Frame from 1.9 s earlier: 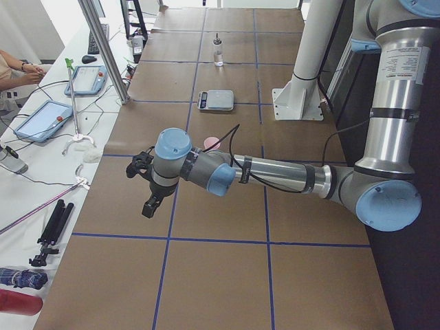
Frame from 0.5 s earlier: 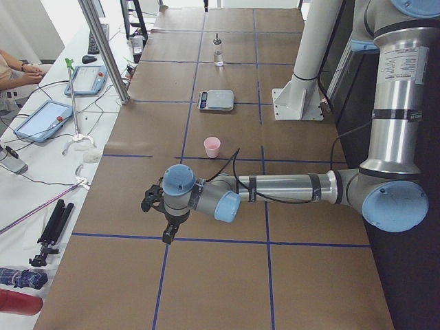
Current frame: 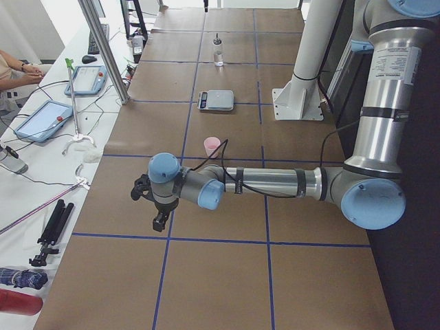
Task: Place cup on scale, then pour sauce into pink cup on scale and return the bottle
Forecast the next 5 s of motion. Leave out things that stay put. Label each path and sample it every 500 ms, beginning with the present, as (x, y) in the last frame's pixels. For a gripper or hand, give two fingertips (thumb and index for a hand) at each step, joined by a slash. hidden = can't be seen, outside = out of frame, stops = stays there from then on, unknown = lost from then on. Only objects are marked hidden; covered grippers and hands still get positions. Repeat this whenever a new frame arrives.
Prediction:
pink cup: (212, 147) (212, 147) (212, 147) (212, 147) (212, 146) (211, 136) (211, 126) (214, 113) (217, 99) (220, 89) (219, 90)
robot's left gripper: (166, 196)/(174, 176) (197, 155)/(200, 138) (209, 156)/(210, 140) (211, 160)/(212, 145) (215, 159)/(216, 147) (217, 148)/(217, 147) (212, 121)/(212, 121) (219, 100)/(219, 100) (221, 93)/(221, 92) stops

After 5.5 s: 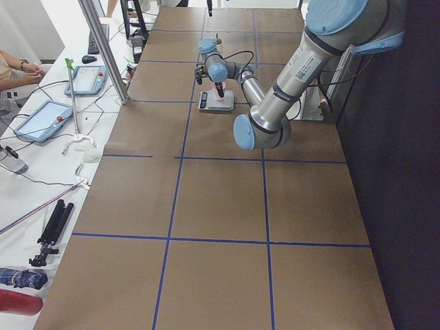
person's left hand: (36, 67)/(44, 74) (32, 63)/(38, 70) (27, 60)/(33, 67) (24, 59)/(30, 65) (23, 60)/(29, 65) (23, 60)/(29, 66) (23, 59)/(29, 66) (23, 59)/(29, 66) (22, 59)/(27, 66) (19, 58)/(24, 63) (13, 52)/(16, 52)
person's right hand: (36, 73)/(42, 76) (30, 69)/(37, 72) (25, 66)/(32, 69) (21, 64)/(29, 67) (20, 63)/(28, 67) (21, 64)/(29, 68) (22, 65)/(30, 68) (22, 65)/(30, 68) (20, 63)/(27, 66) (18, 60)/(24, 63) (14, 54)/(19, 54)
robot's left gripper: (223, 97)/(221, 88) (226, 94)/(224, 81) (217, 89)/(214, 73) (206, 90)/(204, 74) (202, 93)/(200, 78) (198, 110)/(199, 95) (195, 122)/(198, 108) (193, 127)/(198, 114) stops
robot's right gripper: (212, 18)/(212, 15) (213, 20)/(212, 17) (222, 24)/(222, 21) (230, 44)/(230, 41) (230, 54)/(230, 49) (226, 53)/(227, 48) (228, 56)/(228, 50) (228, 59)/(228, 51) (225, 60)/(226, 53) stops

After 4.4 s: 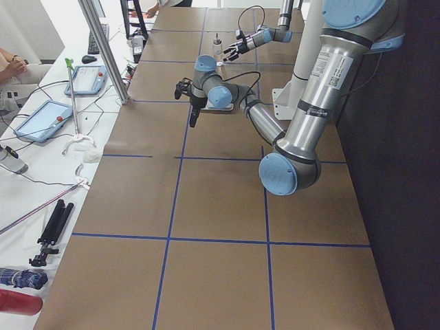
person's left hand: (21, 59)/(26, 65) (14, 53)/(18, 54) (7, 47)/(9, 43) (4, 43)/(5, 37) (3, 42)/(5, 37) (2, 42)/(4, 36) (1, 41)/(3, 36) stops
person's right hand: (19, 61)/(25, 65) (14, 55)/(20, 56) (10, 50)/(15, 47) (7, 46)/(11, 43) (5, 45)/(9, 42) (4, 45)/(8, 41) (3, 45)/(6, 41) stops
robot's right gripper: (224, 61)/(224, 53) (223, 60)/(224, 53) (221, 59)/(222, 52) (219, 59)/(220, 51) (217, 60)/(218, 53) (215, 60)/(215, 55) (212, 59)/(212, 53) (208, 60)/(208, 53) (207, 63)/(207, 54) (209, 68)/(208, 59) (210, 70)/(209, 59)

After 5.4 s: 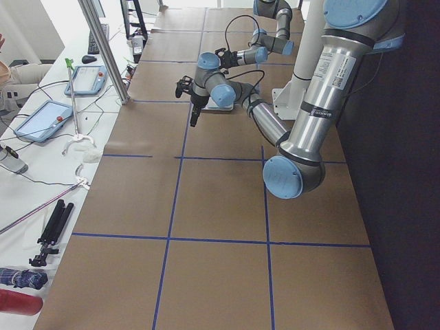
clear glass sauce bottle: hidden hidden hidden hidden (215, 67) (215, 67) (215, 67) (215, 65) (215, 62) (215, 59) (215, 58)
person's left hand: (1, 40)/(2, 34) (4, 43)/(8, 39) (7, 45)/(13, 43) (8, 48)/(14, 44) (7, 49)/(11, 43) (10, 51)/(15, 46) (15, 54)/(25, 51) (15, 54)/(25, 52) (12, 52)/(21, 51) stops
person's right hand: (1, 45)/(4, 39) (5, 47)/(10, 43) (9, 49)/(15, 46) (10, 51)/(18, 47) (11, 52)/(17, 45) (14, 54)/(21, 48) (18, 58)/(28, 54) (17, 58)/(27, 55) (15, 57)/(23, 55) stops
robot's left gripper: (193, 126)/(197, 113) (190, 127)/(195, 113) (190, 126)/(195, 113) (190, 127)/(195, 114) (191, 128)/(195, 115) (191, 131)/(196, 118) (185, 138)/(193, 125) (181, 145)/(191, 132) (182, 149)/(192, 136) (183, 152)/(193, 139) (182, 155)/(193, 143)
robot's right gripper: (213, 70)/(211, 59) (215, 70)/(212, 59) (215, 69)/(212, 59) (214, 67)/(211, 58) (214, 66)/(211, 58) (214, 65)/(211, 58) (214, 65)/(210, 58) (214, 62)/(210, 55) (213, 59)/(209, 53) (212, 56)/(208, 49) (213, 54)/(209, 47)

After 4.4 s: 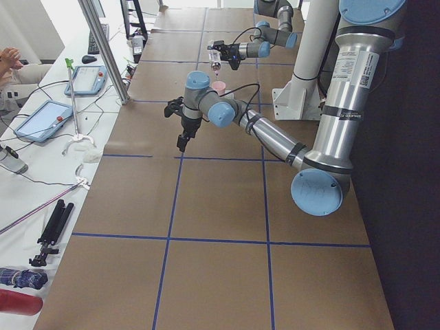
clear glass sauce bottle: (214, 60) (215, 58) (216, 56) (216, 55) (216, 53) (217, 52) (216, 50) (215, 48) (214, 50) (214, 52) (214, 54)
person's left hand: (10, 51)/(19, 50) (10, 52)/(19, 52) (11, 54)/(19, 55) (20, 58)/(28, 62) (30, 62)/(38, 68) (35, 66)/(42, 72) (36, 67)/(44, 73) stops
person's right hand: (12, 56)/(20, 54) (13, 57)/(20, 56) (14, 59)/(21, 59) (22, 64)/(30, 65) (30, 69)/(38, 71) (35, 72)/(42, 74) stops
robot's right gripper: (213, 56)/(209, 50) (213, 55)/(209, 47) (213, 56)/(210, 47) (214, 58)/(212, 47) (217, 64)/(215, 53) (216, 63)/(216, 55) (213, 60)/(215, 54) (211, 57)/(214, 52) (211, 62)/(214, 57) stops

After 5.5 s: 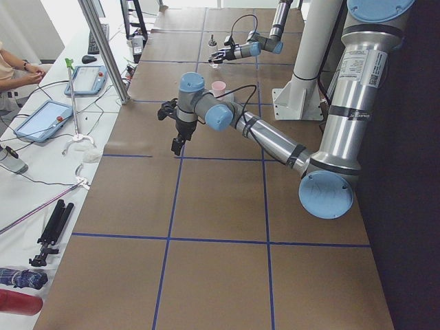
robot's left gripper: (178, 154)/(188, 141) (178, 153)/(188, 140) (178, 153)/(188, 140) (178, 154)/(188, 140) (179, 156)/(189, 142) (178, 157)/(189, 143) (176, 155)/(187, 142) (165, 168)/(177, 153) (147, 202)/(161, 183) (148, 206)/(159, 184) (162, 214)/(172, 192)
robot's right gripper: (210, 62)/(213, 57) (211, 62)/(214, 55) (212, 61)/(216, 54) (221, 58)/(223, 51) (230, 55)/(231, 47) (232, 52)/(231, 43) (226, 43)/(225, 34) (219, 27)/(217, 19) (216, 10)/(214, 4) (220, 8)/(219, 4) (224, 8)/(223, 3)

